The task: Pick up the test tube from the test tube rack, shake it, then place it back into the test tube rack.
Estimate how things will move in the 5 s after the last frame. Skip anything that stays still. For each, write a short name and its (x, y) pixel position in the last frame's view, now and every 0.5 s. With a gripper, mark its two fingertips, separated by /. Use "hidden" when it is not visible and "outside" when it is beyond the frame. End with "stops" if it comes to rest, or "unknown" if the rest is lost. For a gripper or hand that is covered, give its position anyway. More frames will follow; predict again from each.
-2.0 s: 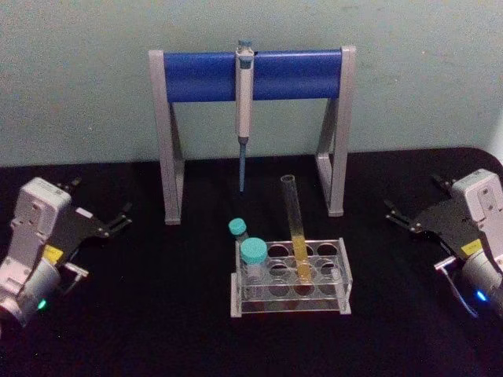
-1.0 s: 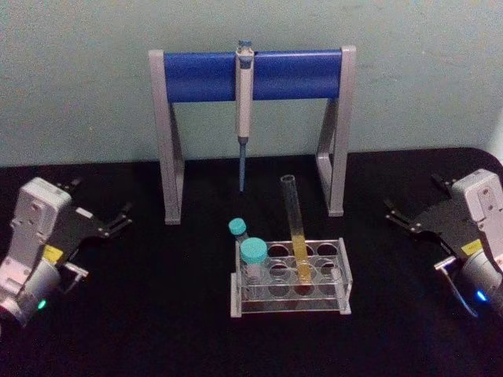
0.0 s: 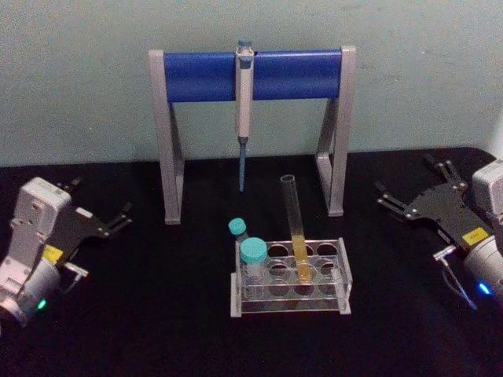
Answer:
glass test tube with yellow liquid: (296, 232) (296, 232) (296, 232) (296, 232) (296, 232) (296, 232) (296, 232) (296, 232) (297, 231) (298, 225) (300, 215)
robot's right gripper: (380, 183)/(426, 157) (334, 189)/(375, 157) (294, 204)/(329, 171) (280, 215)/(314, 185) (279, 219)/(312, 190) (279, 220)/(312, 190) (279, 220)/(312, 190) (281, 217)/(309, 191) (289, 210)/(302, 198) (293, 208)/(300, 201) (293, 207)/(300, 201)

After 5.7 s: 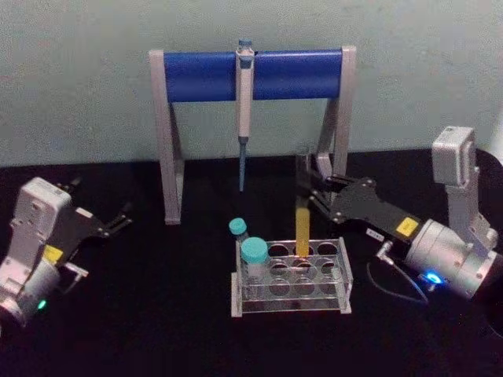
glass test tube with yellow liquid: (303, 202) (310, 191) (317, 180) (321, 194) (323, 214) (343, 196) (329, 175) (330, 183) (337, 198) (335, 192) (311, 190)
robot's right gripper: (304, 181)/(311, 174) (321, 167)/(329, 159) (325, 160)/(334, 152) (299, 174)/(306, 165) (320, 201)/(326, 191) (352, 178)/(359, 169) (337, 153)/(344, 145) (304, 171)/(311, 162) (332, 193)/(338, 184) (343, 172)/(350, 163) (314, 166)/(320, 158)

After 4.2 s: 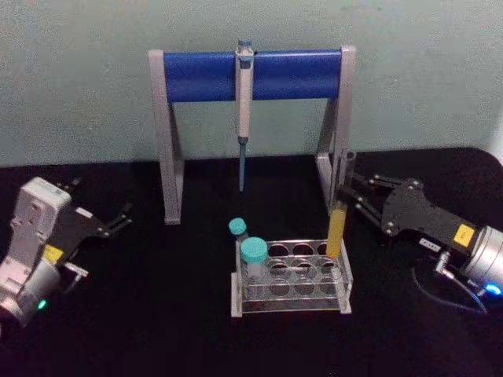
glass test tube with yellow liquid: (340, 204) (331, 184) (298, 195) (305, 193) (311, 192) (318, 190) (311, 198) (308, 203) (305, 210) (303, 218) (300, 223)
robot's right gripper: (344, 186)/(351, 176) (335, 165)/(342, 157) (301, 176)/(307, 167) (324, 191)/(331, 182) (341, 168)/(348, 160) (320, 170)/(326, 161) (313, 179)/(319, 170) (310, 183)/(316, 175) (307, 190)/(313, 182) (303, 197)/(309, 189) (299, 203)/(305, 196)

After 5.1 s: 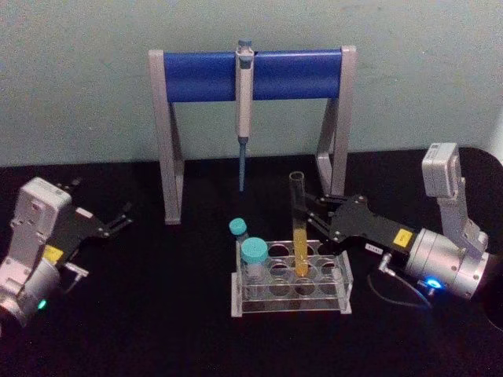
robot's right gripper: (298, 205)/(304, 197) (297, 211)/(303, 204) (298, 214)/(304, 207) (297, 215)/(303, 208) (297, 216)/(303, 208) (292, 220)/(305, 203) (287, 229)/(311, 196) (288, 221)/(315, 186) (346, 173)/(388, 152) (366, 212)/(409, 196) (367, 212)/(409, 197)

